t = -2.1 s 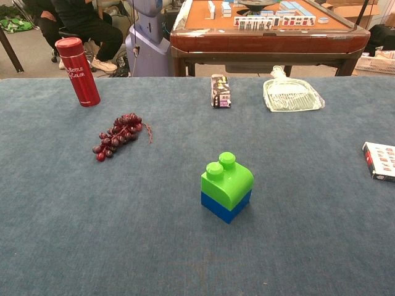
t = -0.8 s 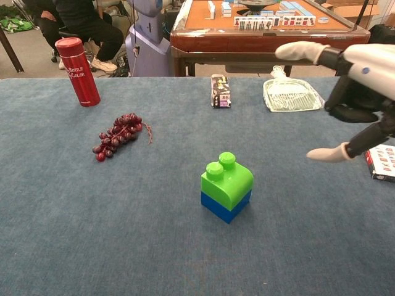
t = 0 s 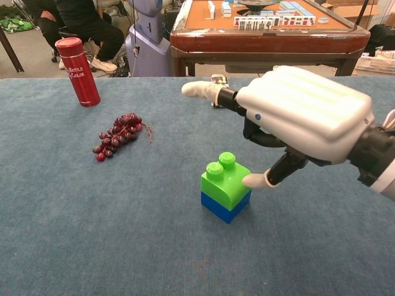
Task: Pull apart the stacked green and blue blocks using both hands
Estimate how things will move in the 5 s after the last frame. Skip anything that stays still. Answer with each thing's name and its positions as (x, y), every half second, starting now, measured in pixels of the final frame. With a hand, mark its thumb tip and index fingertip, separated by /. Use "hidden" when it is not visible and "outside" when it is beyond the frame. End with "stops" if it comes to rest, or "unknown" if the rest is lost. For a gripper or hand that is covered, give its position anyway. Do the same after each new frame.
green block: (227, 181) (227, 181) (227, 181) (227, 181) (230, 180) (241, 173) (249, 172) stops
blue block: (226, 199) (226, 199) (226, 199) (226, 199) (228, 198) (240, 191) (247, 187) (247, 187) (247, 187) (247, 187) (249, 190)
right robot hand: (244, 181)/(183, 90) (217, 197)/(149, 119) (211, 199)/(147, 129) (207, 203)/(143, 136) (223, 199)/(163, 135) (249, 188)/(192, 124) (267, 179)/(215, 115) (286, 200)/(244, 138) (273, 191)/(239, 142) (266, 185)/(237, 145) (268, 185)/(246, 152)

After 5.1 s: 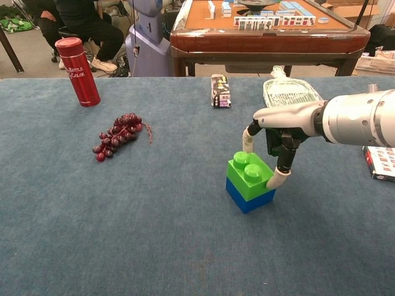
green block: (251, 175) (259, 138) (277, 72) (277, 21) (238, 13) (203, 8) (197, 4) (196, 7) (194, 9) (198, 12) (201, 14)
blue block: (250, 191) (256, 155) (268, 94) (261, 47) (221, 40) (185, 35) (182, 32) (182, 36) (181, 38) (183, 42) (185, 44)
left robot hand: outside outside outside (48, 26)/(31, 27) (98, 18)/(89, 0) (143, 12)/(137, 2) (172, 46)/(159, 11) (194, 49)/(170, 15) (193, 47)/(169, 16) (187, 49)/(168, 16) (187, 51)/(168, 15)
right robot hand: (268, 186)/(248, 154) (276, 152)/(260, 115) (297, 89)/(279, 48) (297, 36)/(278, 0) (255, 24)/(242, 0) (213, 15)/(206, 0) (206, 6)/(201, 0) (204, 8)/(199, 0) (203, 9)/(198, 0) (207, 12)/(201, 0) (209, 15)/(204, 0)

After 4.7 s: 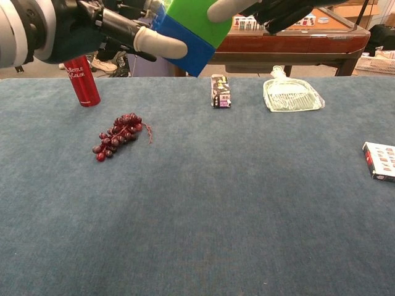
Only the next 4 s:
green block: (201, 14) (201, 14) (204, 11) (215, 4) (242, 35) (258, 96) (277, 154) stops
blue block: (185, 44) (184, 44) (180, 46) (176, 52) (165, 87) (159, 120) (189, 151) (231, 131) (231, 131)
left robot hand: (185, 51)/(168, 15) (187, 52)/(168, 15) (184, 53)/(167, 17) (180, 65)/(163, 28) (167, 103)/(158, 59) (159, 138)/(160, 92) (142, 141)/(146, 79) (90, 125)/(96, 57) outside
right robot hand: (209, 15)/(204, 0) (209, 14)/(204, 0) (213, 11)/(207, 0) (228, 3)/(220, 0) (256, 43)/(252, 21) (274, 104)/(266, 64) (288, 115)/(276, 60) (335, 91)/(317, 45) outside

